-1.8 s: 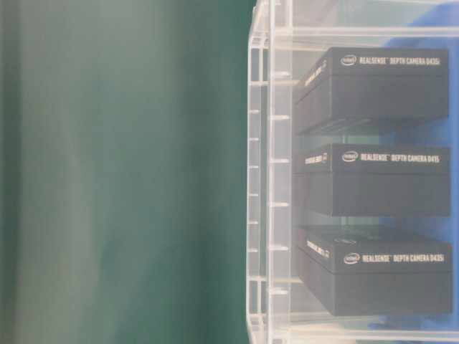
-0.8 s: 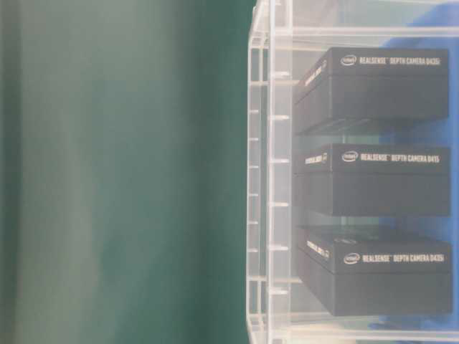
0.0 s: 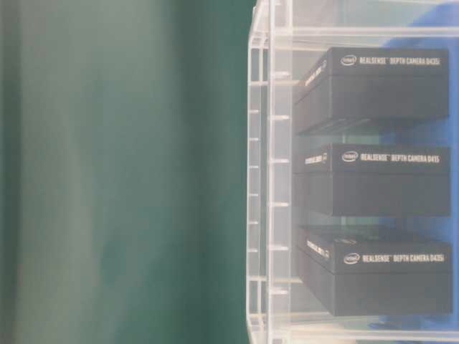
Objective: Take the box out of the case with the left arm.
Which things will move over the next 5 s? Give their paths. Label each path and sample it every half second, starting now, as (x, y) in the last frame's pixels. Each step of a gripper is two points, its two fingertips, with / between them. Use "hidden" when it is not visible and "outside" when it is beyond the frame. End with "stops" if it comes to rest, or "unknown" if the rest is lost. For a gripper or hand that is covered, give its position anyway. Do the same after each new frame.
robot's left gripper: outside outside outside outside outside outside outside outside outside outside/(153, 301) (179, 287)/(172, 203)

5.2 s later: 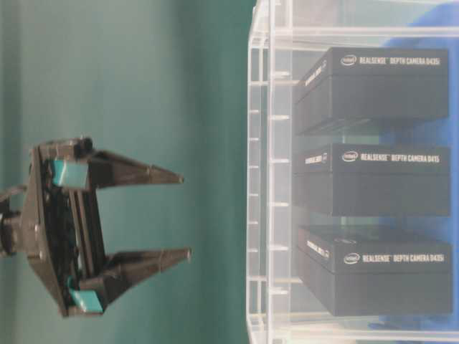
robot's left gripper: (185, 259)/(176, 175) (200, 222)/(193, 138) (204, 221)/(197, 135) (204, 221)/(197, 135) (205, 222)/(199, 136) (234, 226)/(230, 140) (271, 226)/(267, 140) (293, 226)/(289, 142) (315, 228)/(311, 144) (340, 225)/(338, 143) (339, 205)/(337, 153)

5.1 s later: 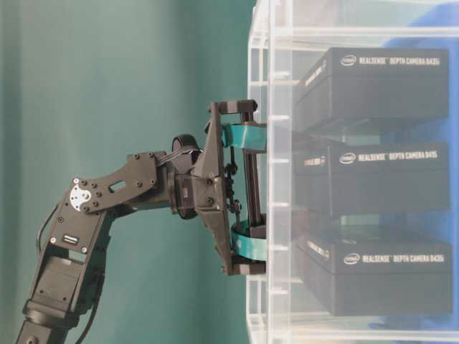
black RealSense D415 box: (372, 179) (370, 182) (291, 191) (205, 184) (168, 182) (167, 183) (167, 183) (164, 181) (159, 177) (143, 173) (129, 201)
robot's left gripper: (339, 202)/(336, 151) (337, 207)/(335, 156) (264, 212)/(263, 161) (177, 200)/(171, 148) (158, 204)/(152, 153) (157, 206)/(152, 154) (158, 206)/(153, 155) (158, 206)/(153, 155) (152, 204)/(148, 145) (139, 213)/(134, 132) (119, 250)/(113, 142)

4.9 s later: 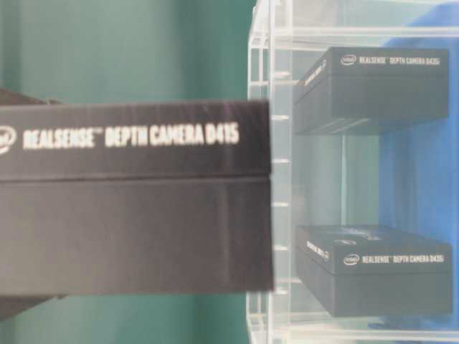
black RealSense D415 box: (122, 198) (162, 214) (323, 225) (419, 237) (435, 228) (438, 218) (439, 205) stops
robot's left gripper: (121, 248)/(115, 140) (147, 255)/(142, 149) (295, 259)/(289, 154) (454, 280)/(449, 176) outside outside outside (394, 272)/(367, 111) (246, 266)/(215, 108) (242, 288)/(215, 130) outside

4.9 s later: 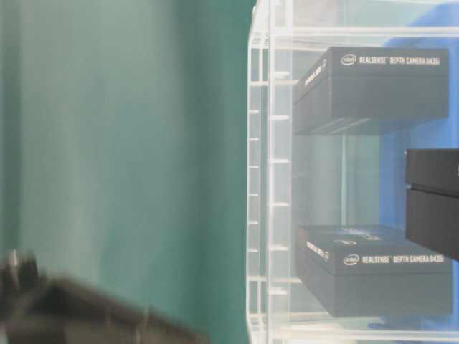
robot's left gripper: outside/(200, 316) outside outside outside outside outside outside outside/(180, 266) (189, 311)/(181, 225) (190, 312)/(182, 226) (193, 307)/(183, 222)

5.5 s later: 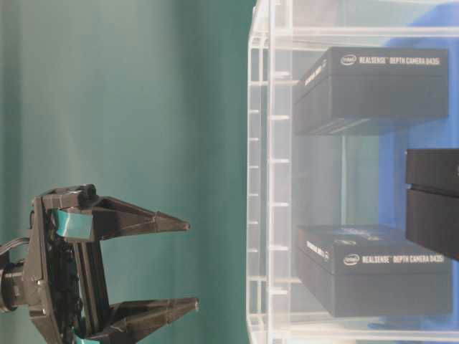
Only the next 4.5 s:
black RealSense D435i box: (373, 271) (373, 271) (373, 271) (373, 271) (373, 271) (370, 269) (368, 267) (322, 272) (211, 289) (125, 302)
robot's left gripper: (193, 307)/(183, 221) (200, 310)/(192, 224) (249, 313)/(242, 227) (316, 305)/(317, 221) (339, 308)/(339, 224) (340, 307)/(337, 222) (338, 284)/(334, 231) (306, 294)/(301, 240) (155, 308)/(146, 254) (105, 325)/(96, 270)

